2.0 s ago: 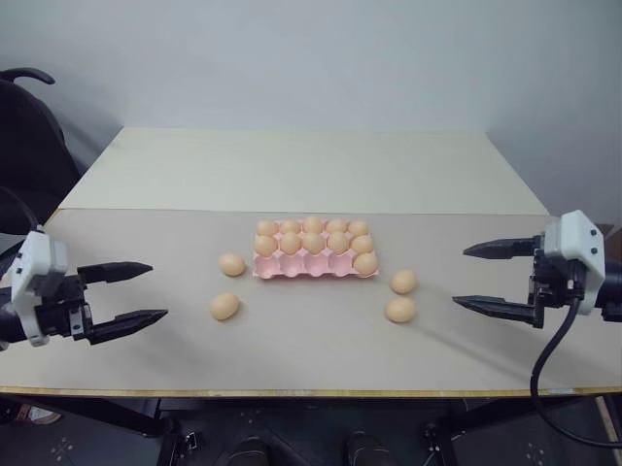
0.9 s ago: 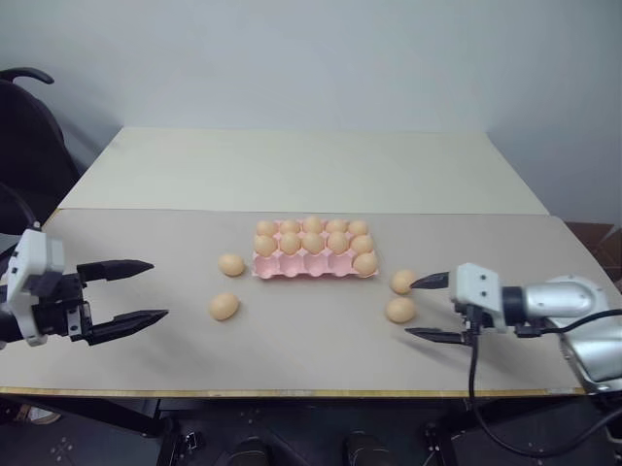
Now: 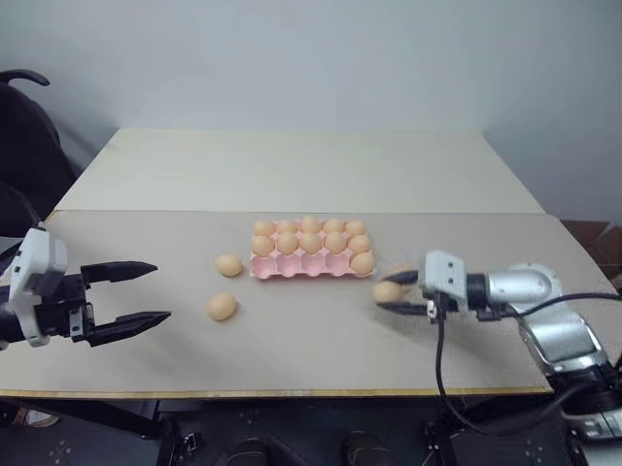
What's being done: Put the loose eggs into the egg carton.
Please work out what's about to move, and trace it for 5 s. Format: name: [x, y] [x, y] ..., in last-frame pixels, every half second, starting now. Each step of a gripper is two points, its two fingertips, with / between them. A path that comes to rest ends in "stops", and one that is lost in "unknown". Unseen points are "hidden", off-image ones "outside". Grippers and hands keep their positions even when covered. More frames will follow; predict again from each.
brown egg: [388, 293] [337, 254] [336, 261] [335, 261] [333, 261] [333, 261] [337, 261] hidden hidden hidden [339, 261]
brown egg: [400, 281] [400, 281] [397, 280] [397, 280] [396, 280] [396, 280] [399, 280] [364, 268] [319, 253] [316, 258] [313, 261]
left gripper: [158, 268]/[172, 313] [161, 265]/[175, 312] [161, 270]/[176, 316] [143, 270]/[159, 313] [133, 270]/[150, 313] stops
right gripper: [382, 280]/[376, 305] [332, 241]/[325, 262] [340, 228]/[325, 263] [436, 248]/[419, 287] [494, 276]/[472, 311] [443, 262]/[426, 300] [394, 259]/[378, 288] [357, 254]/[345, 278] [311, 239]/[300, 264] [322, 230]/[308, 262] [356, 230]/[342, 271]

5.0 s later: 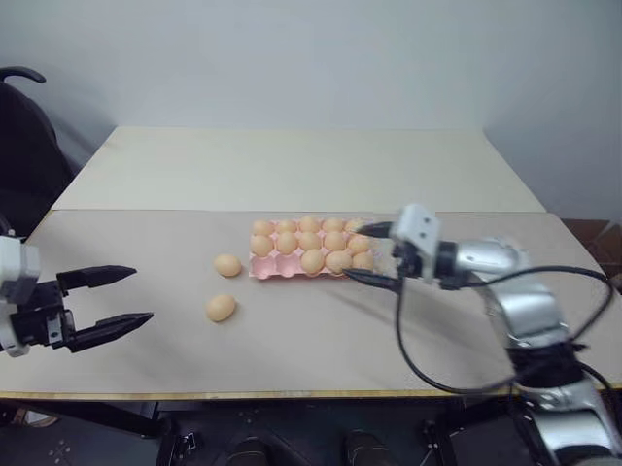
brown egg: [221, 308] [217, 309] [219, 308] [220, 308] [226, 299] [238, 274] [288, 249] [292, 261] stops
left gripper: [137, 270]/[154, 315] [125, 275]/[141, 315] [144, 279]/[159, 319] [206, 288]/[224, 324] [228, 286]/[248, 314] [236, 264]/[252, 282] [283, 240]/[297, 256] [286, 234]/[304, 265] [197, 243]/[218, 278] [146, 262]/[170, 296] [187, 246]/[212, 273]
right gripper: [356, 230]/[342, 271] [433, 266]/[422, 309] [446, 270]/[436, 314] [443, 263]/[432, 310] [441, 262]/[430, 310] [442, 258]/[430, 306] [442, 257]/[428, 304] [440, 257]/[425, 304] [438, 252]/[424, 299] stops

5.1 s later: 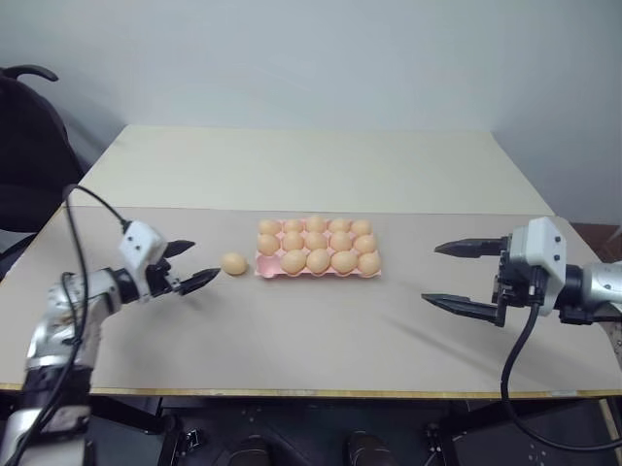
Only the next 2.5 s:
brown egg: [233, 263] [230, 263] [230, 259] [243, 240] [261, 260] [265, 263]
left gripper: [195, 243]/[221, 269] [228, 243]/[251, 264] [229, 249]/[249, 263] [251, 229]/[263, 247] [261, 241]/[274, 264] [224, 226]/[242, 257]

